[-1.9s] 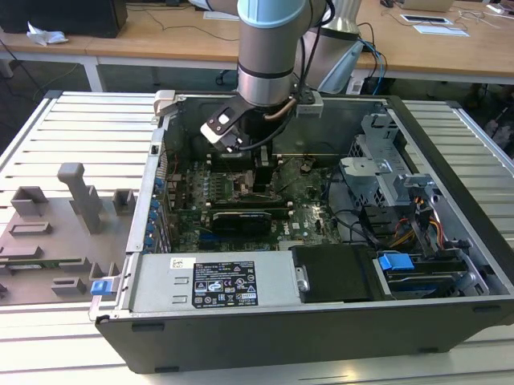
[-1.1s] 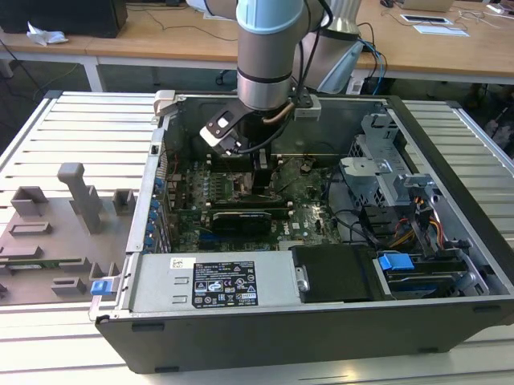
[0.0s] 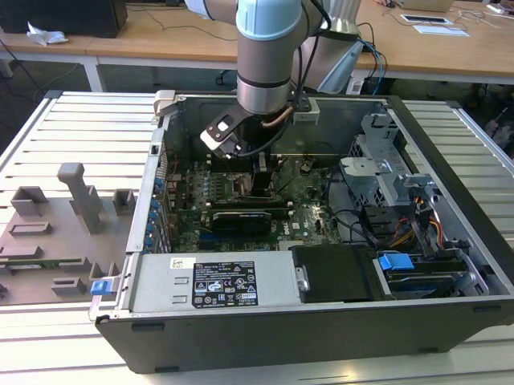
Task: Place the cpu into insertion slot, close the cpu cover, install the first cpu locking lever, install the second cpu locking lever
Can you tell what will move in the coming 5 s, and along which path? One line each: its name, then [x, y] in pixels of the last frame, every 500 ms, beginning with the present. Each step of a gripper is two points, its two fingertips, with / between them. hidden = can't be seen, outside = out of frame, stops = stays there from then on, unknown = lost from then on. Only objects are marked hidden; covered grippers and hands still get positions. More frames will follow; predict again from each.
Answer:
gripper: [257, 194]/[255, 178] [257, 193]/[255, 177] [255, 194]/[253, 178] [255, 195]/[253, 178] [255, 196]/[253, 179] [255, 196]/[253, 179] [255, 197]/[253, 178] [255, 192]/[253, 172] [255, 181]/[254, 169] [256, 169]/[255, 166] [256, 157]/[256, 157]

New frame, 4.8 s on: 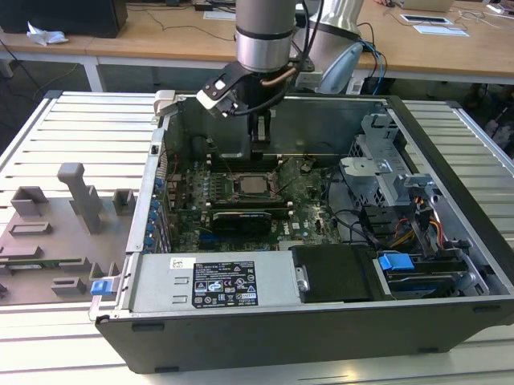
gripper: [256, 160]/[256, 160] [257, 151]/[257, 151] [258, 142]/[258, 142] [258, 142]/[258, 142] [258, 142]/[258, 142] [258, 142]/[258, 142] [266, 142]/[266, 142] [281, 142]/[281, 142] [291, 142]/[291, 142] [299, 147]/[299, 147] [303, 152]/[302, 151]

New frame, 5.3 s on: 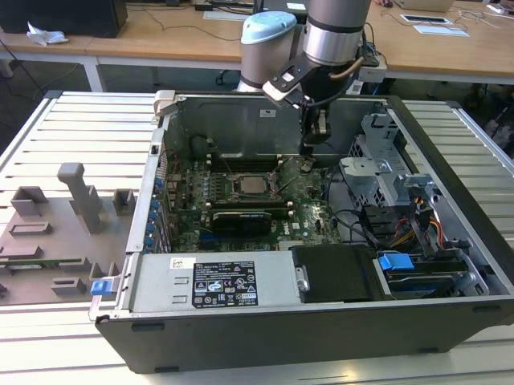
metal CPU cover frame: [279, 175] [279, 175] [279, 175] [278, 174] [277, 173] [274, 173] [272, 172] [267, 176] [257, 184] stops
thin metal locking lever: [285, 186] [285, 186] [285, 186] [284, 185] [283, 183] [281, 182] [278, 181] [276, 180] [274, 180] [269, 182] [261, 184]
gripper: [304, 154]/[304, 154] [305, 158]/[305, 158] [304, 162]/[304, 162] [300, 166]/[300, 166] [295, 167]/[295, 167] [289, 167]/[289, 167] [284, 167]/[284, 167] [281, 168]/[281, 167] [278, 168]/[278, 168] [268, 172]/[268, 172] [253, 177]/[253, 177]

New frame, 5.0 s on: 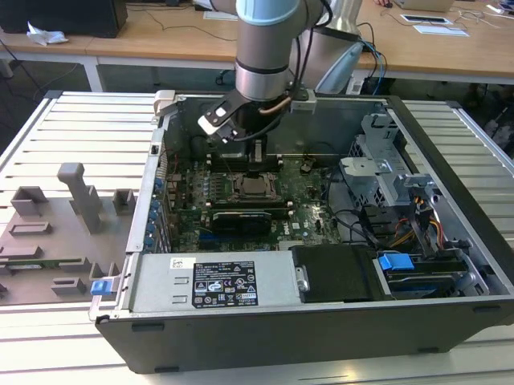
thin metal locking lever: [261, 184] [256, 190] stops
gripper: [253, 177]/[253, 177] [243, 181]/[243, 181] [239, 182]/[239, 182] [239, 183]/[239, 183] [240, 181]/[240, 181] [255, 180]/[255, 180] [256, 171]/[256, 171] [257, 165]/[257, 165] [258, 158]/[258, 158] [258, 152]/[258, 152] [258, 151]/[258, 151]

